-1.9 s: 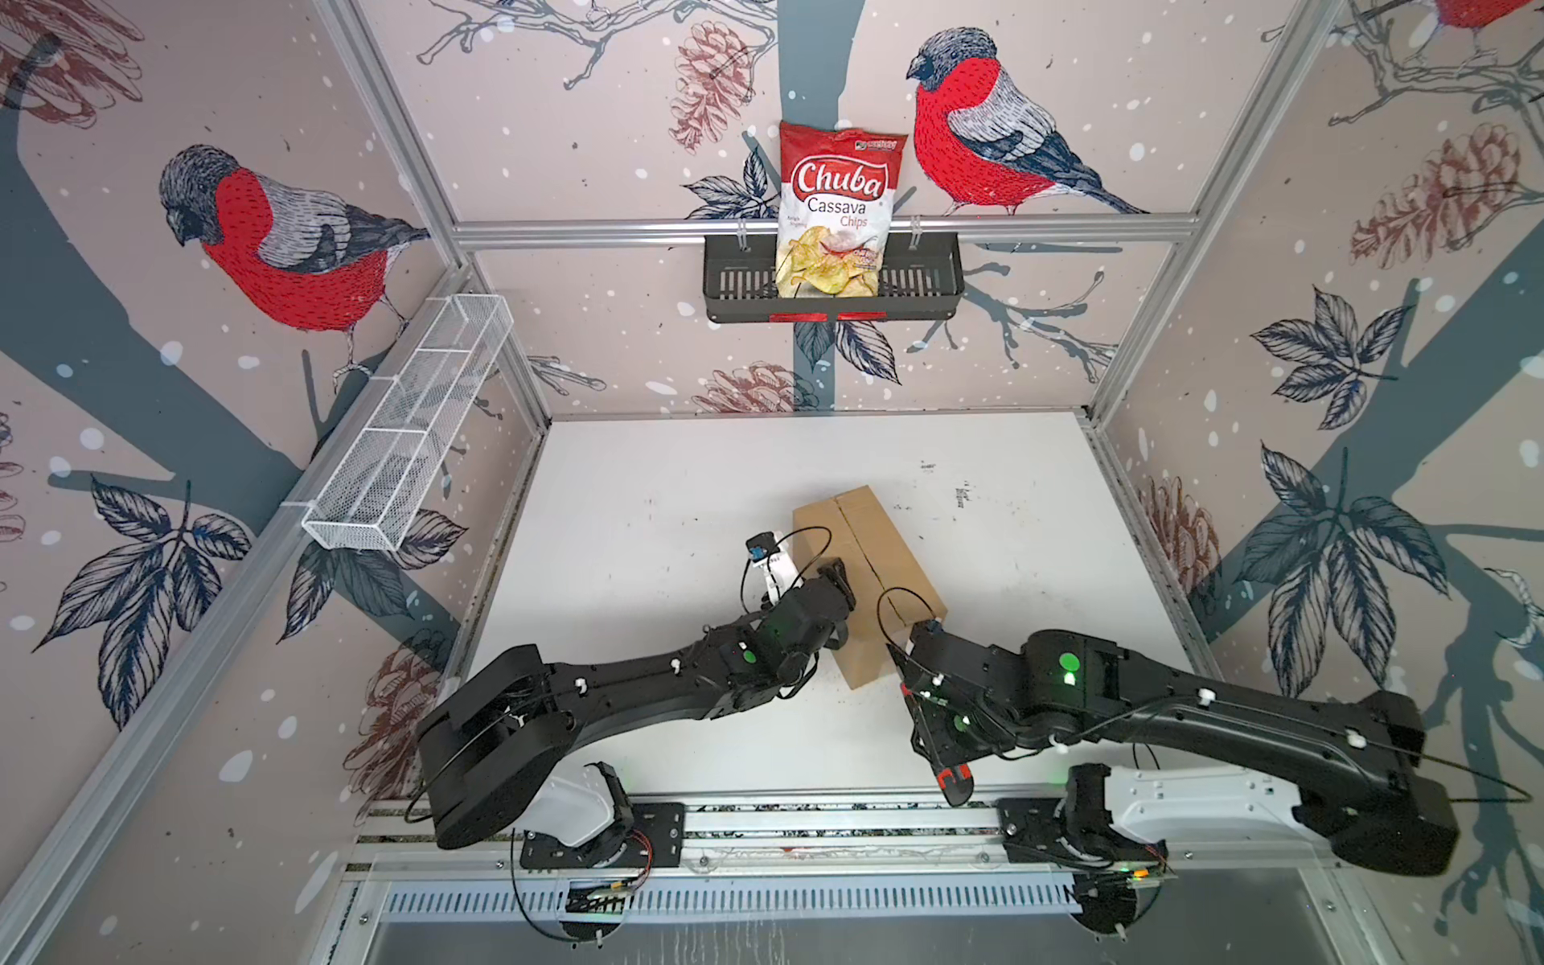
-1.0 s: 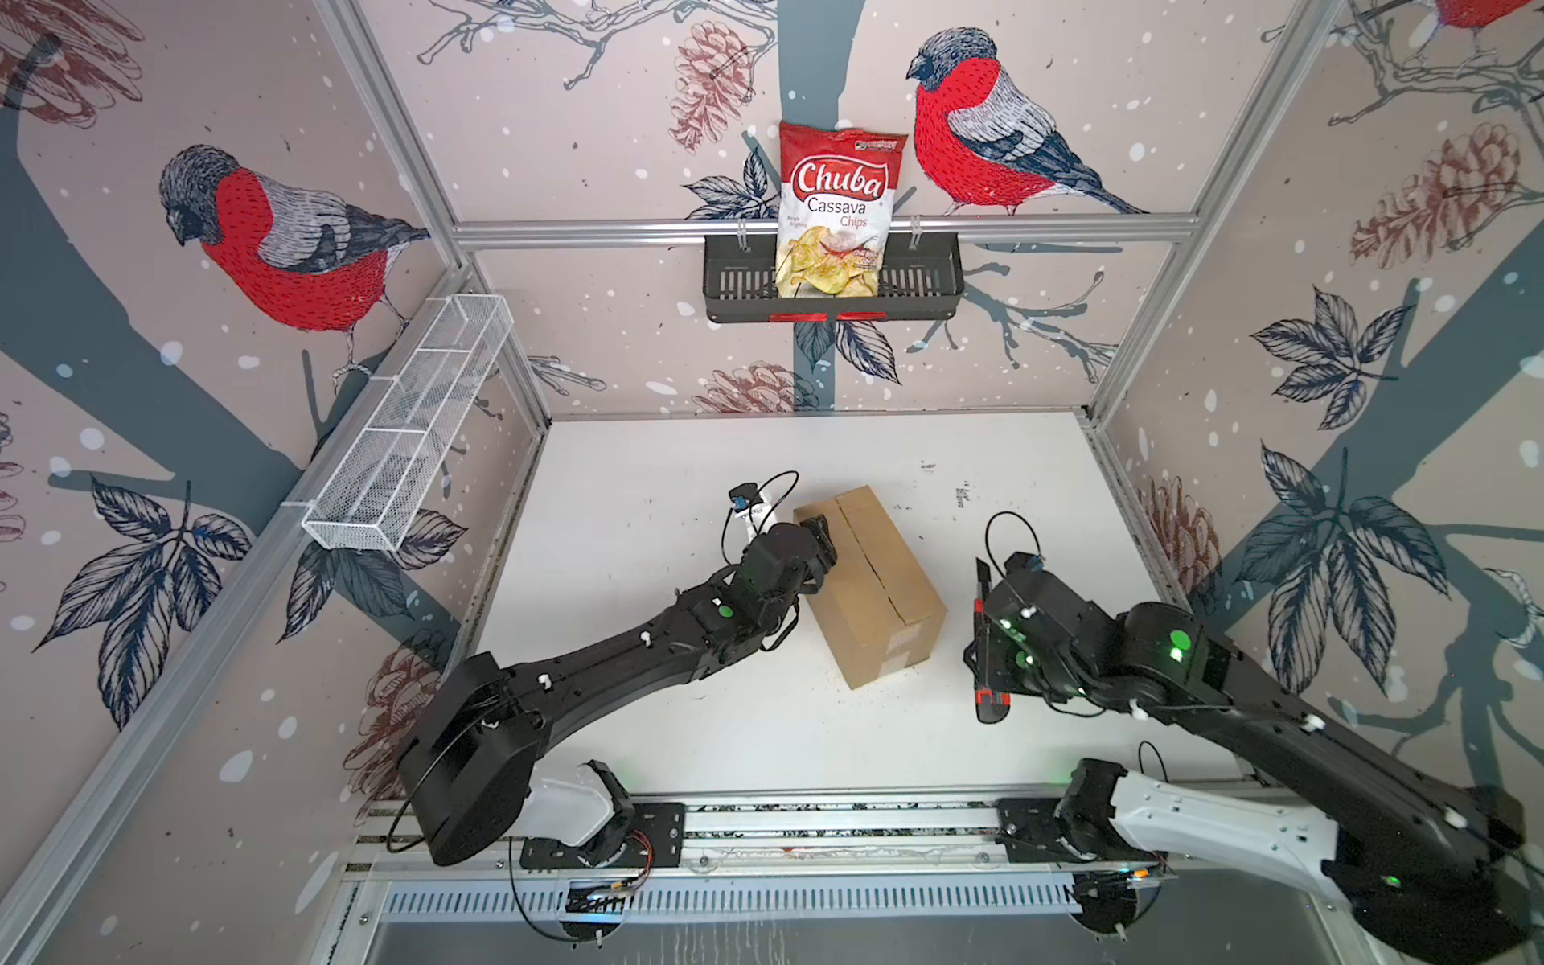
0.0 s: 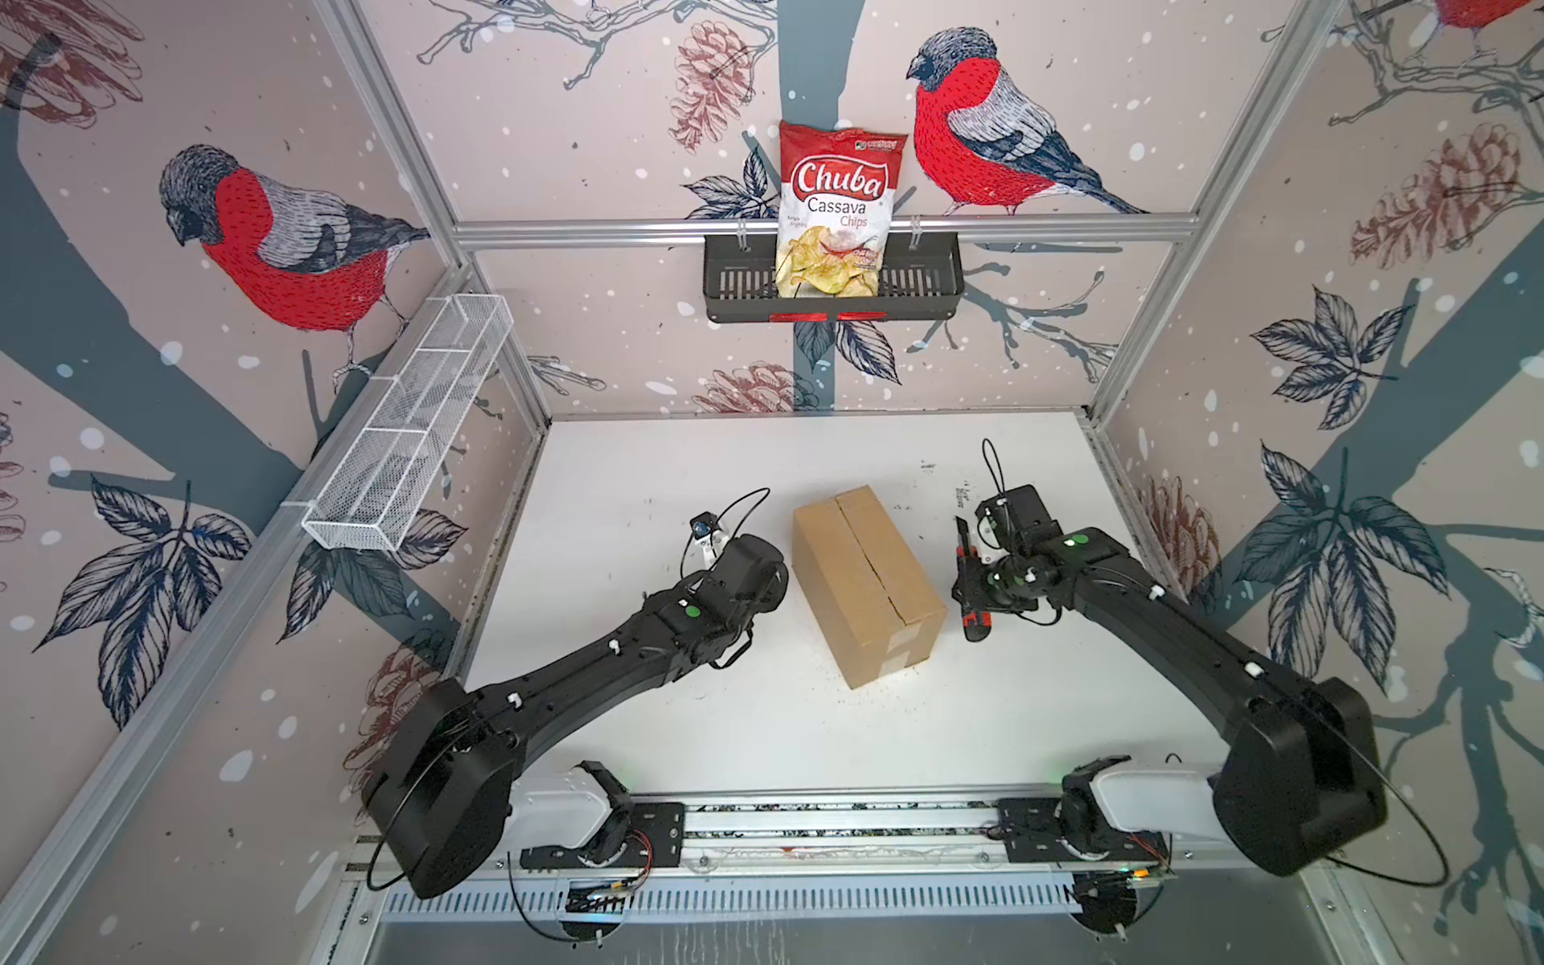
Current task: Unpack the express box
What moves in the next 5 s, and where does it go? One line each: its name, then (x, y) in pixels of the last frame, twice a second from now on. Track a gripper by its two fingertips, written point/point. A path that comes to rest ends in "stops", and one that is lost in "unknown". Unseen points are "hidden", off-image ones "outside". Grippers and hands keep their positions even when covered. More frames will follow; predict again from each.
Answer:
brown cardboard box: (866, 584) (841, 581) (816, 578) (806, 577) (806, 577) (806, 577) (806, 577) (804, 577) (799, 577) (790, 582) (806, 584)
red and black utility knife: (970, 584) (943, 600) (915, 616) (937, 602) (954, 588) stops
robot's left gripper: (740, 580)/(770, 566) (764, 558)/(792, 546) (773, 501)/(798, 490) (710, 489)/(737, 478) (672, 542)/(699, 527) (687, 592)/(714, 576) (707, 615)/(734, 599) (723, 642)/(736, 633) (712, 633)/(724, 623) (688, 601)/(702, 590) (665, 543)/(681, 531)
robot's right gripper: (955, 595)/(975, 596) (932, 612)/(950, 612) (889, 635)/(907, 634) (930, 608)/(948, 612) (944, 603)/(962, 605) (938, 592)/(960, 595) (943, 572)/(978, 576) (920, 519)/(945, 522) (875, 527)/(895, 527) (874, 578)/(895, 575) (913, 596)/(934, 596)

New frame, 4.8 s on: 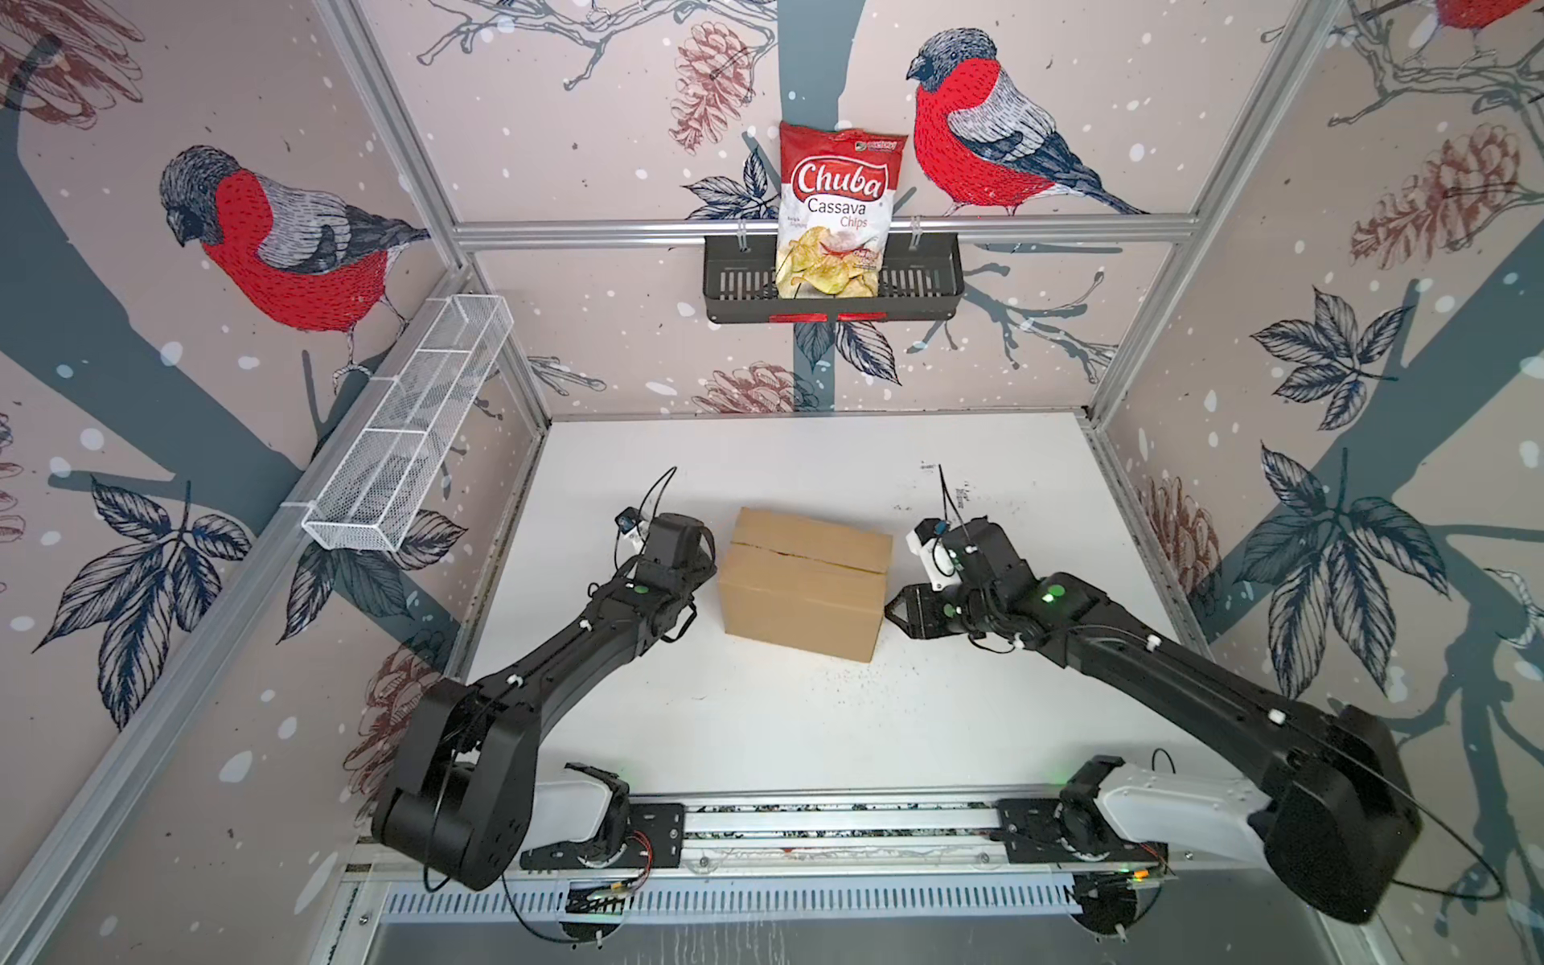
red and black utility knife: (950, 584) (950, 584) (950, 584) (950, 584) (950, 584) (950, 584) (950, 584) (950, 584) (949, 582) (947, 569) (944, 551)
robot's left gripper: (678, 565)/(694, 552) (673, 562)/(687, 551) (701, 653)/(717, 642) (733, 626)/(752, 615) (746, 603)/(764, 593) (732, 611)/(756, 596) (713, 607)/(742, 589) (707, 595)/(738, 577) (723, 574)/(760, 557) (798, 544)/(836, 534) (859, 525)/(901, 517)
robot's right gripper: (887, 611)/(908, 609) (922, 547)/(944, 550) (895, 513)/(915, 515) (869, 544)/(888, 542) (877, 576)/(900, 573) (928, 577)/(961, 580) (933, 598)/(968, 599) (935, 604)/(966, 604) (941, 600)/(959, 601) (944, 588)/(962, 588) (940, 565)/(959, 564)

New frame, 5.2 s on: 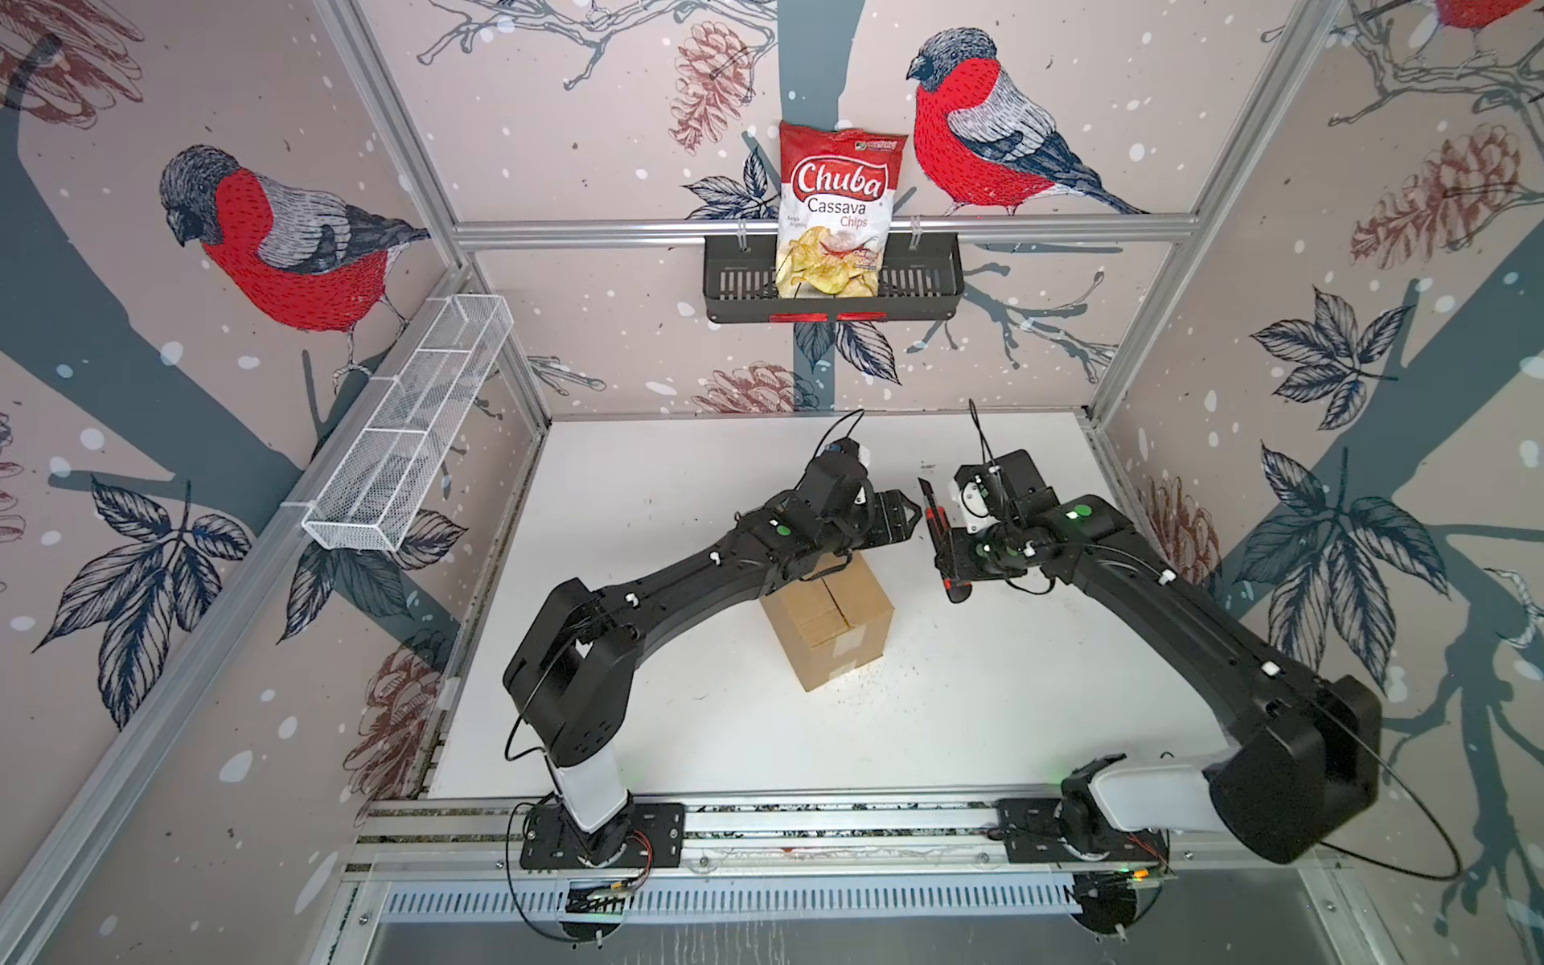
robot's left gripper: (884, 520)/(921, 512) (922, 514)/(951, 506) (936, 512)/(945, 509) (939, 513)/(945, 510) (940, 511)/(946, 508) (939, 510)/(945, 507) (941, 507)/(946, 504) (942, 510)/(947, 507) (940, 516)/(951, 511) (943, 516)/(949, 513) (930, 524)/(950, 516)

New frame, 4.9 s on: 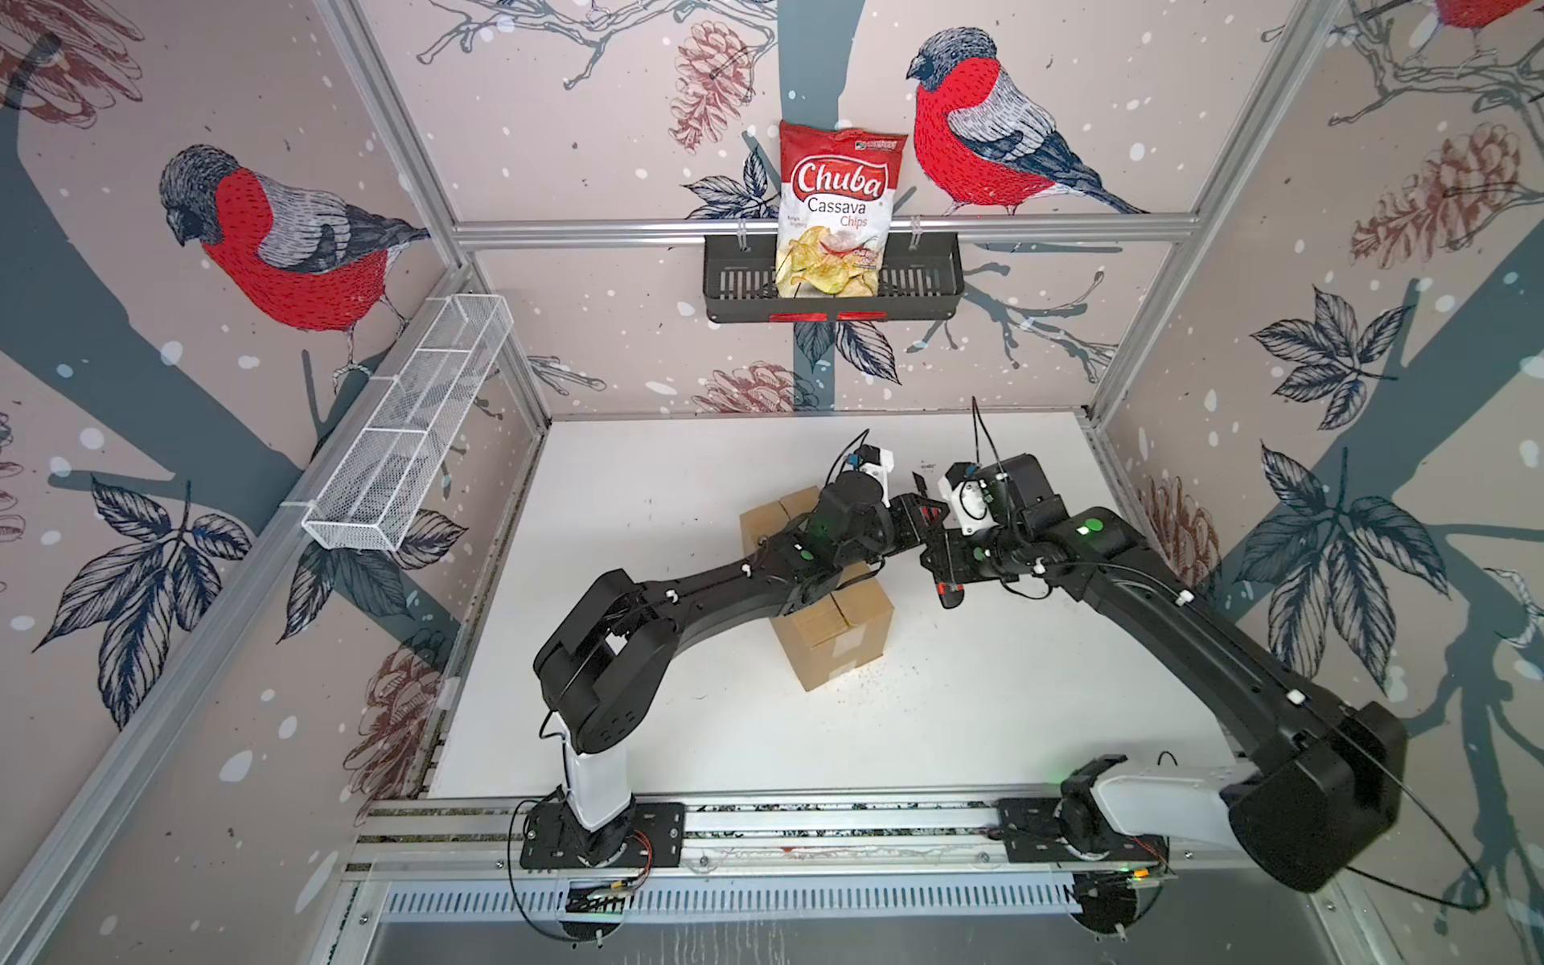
red and black utility knife: (936, 545) (958, 567) (950, 642) (960, 690) (941, 692) (931, 692) stops
robot's left gripper: (937, 518)/(952, 511) (904, 539)/(933, 532) (799, 563)/(837, 552) (748, 601)/(783, 590) (753, 623)/(777, 615) (763, 630)/(780, 624) stops
robot's right gripper: (922, 560)/(940, 558) (942, 583)/(962, 581) (940, 659)/(962, 654) (949, 708)/(972, 701) (933, 712)/(956, 704) (921, 716)/(943, 706) stops

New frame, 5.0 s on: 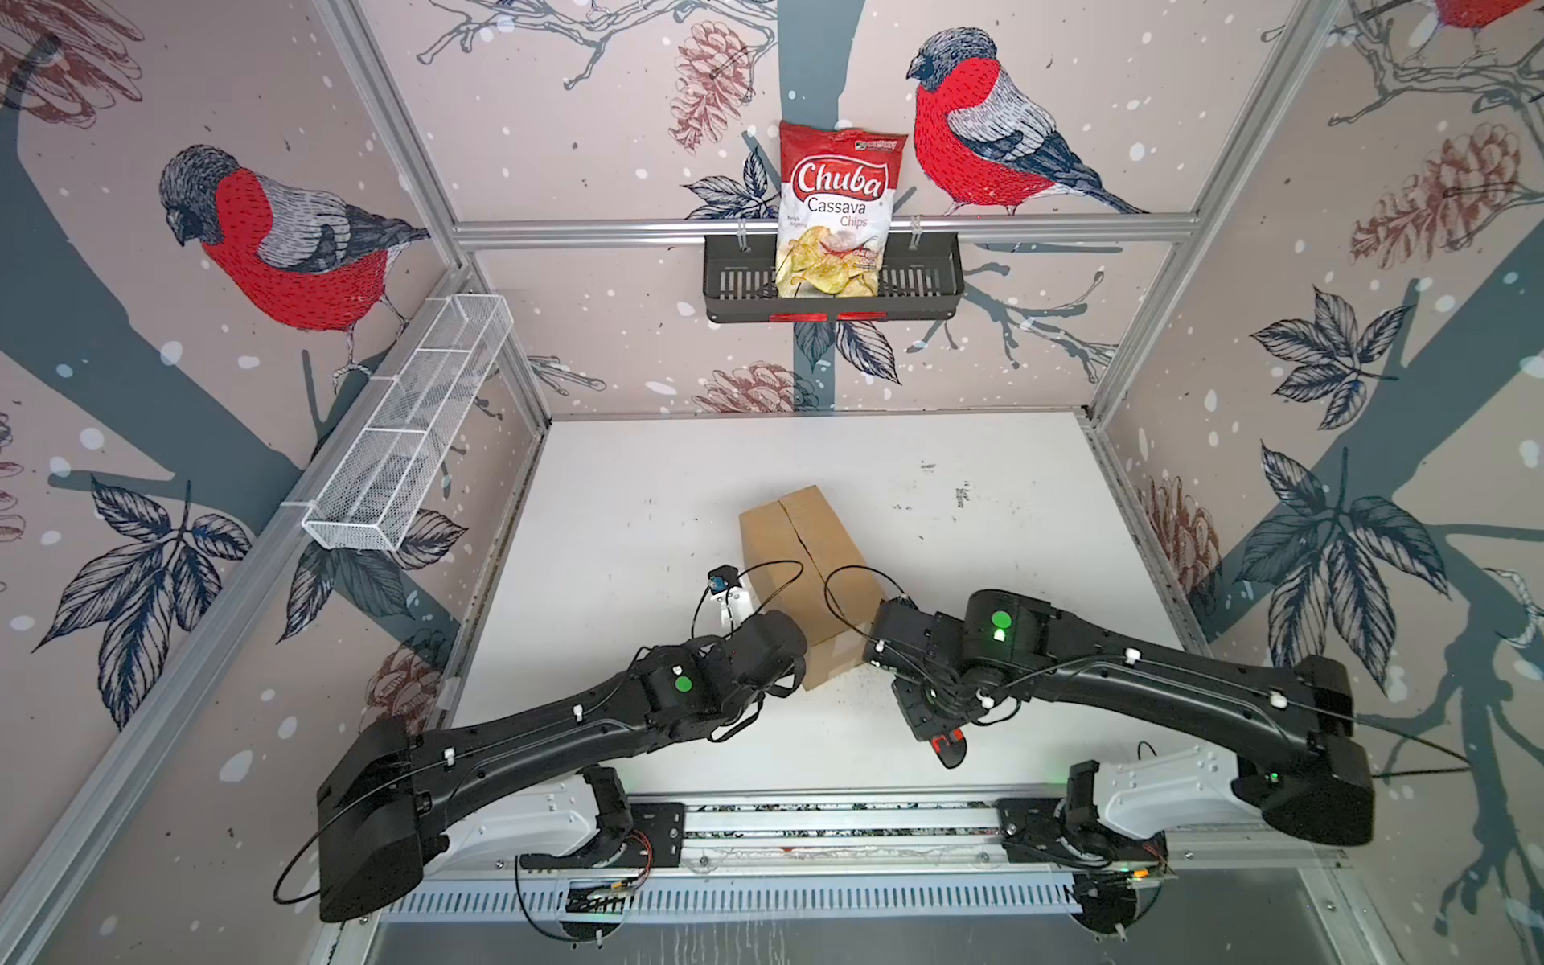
red and black utility knife: (922, 697) (919, 697) (914, 695) (914, 695) (914, 692) (911, 687) (906, 684) (900, 681) (894, 679) (888, 678) (882, 676)
robot's right gripper: (915, 717)/(937, 707) (913, 718)/(936, 708) (908, 717)/(930, 707) (909, 715)/(931, 705) (910, 713)/(932, 703) (907, 709)/(929, 699) (899, 705)/(921, 695) (894, 703)/(916, 693) (890, 702)/(911, 691) stops

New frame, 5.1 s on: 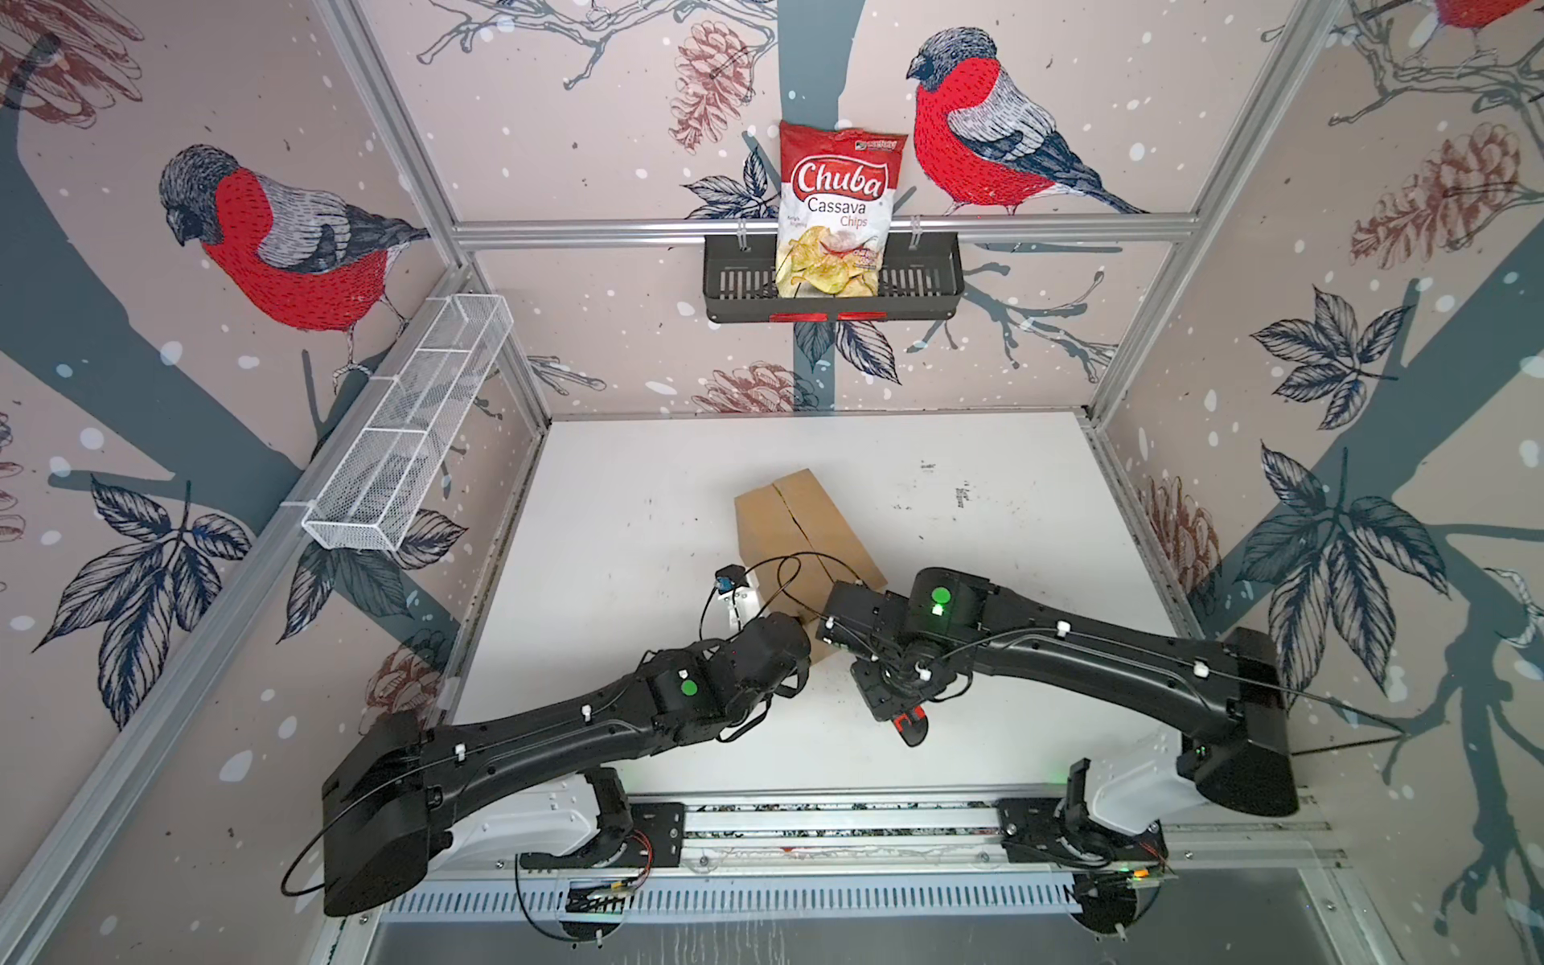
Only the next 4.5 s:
red and black utility knife: (881, 675) (877, 677) (893, 675) (919, 669) (953, 614) (960, 578) (948, 569) stops
robot's left gripper: (784, 628)/(800, 622) (786, 628)/(802, 623) (785, 627)/(801, 621) (781, 618)/(796, 612) (768, 603)/(796, 592) (732, 572)/(769, 556) (727, 569)/(767, 552) (729, 574)/(771, 556) (732, 577)/(777, 559) (740, 574)/(787, 558)
robot's right gripper: (878, 700)/(900, 689) (873, 700)/(894, 689) (884, 712)/(905, 700) (906, 704)/(928, 695) (944, 627)/(965, 624) (953, 589)/(972, 588) (936, 580)/(954, 580) (931, 579)/(948, 579) stops

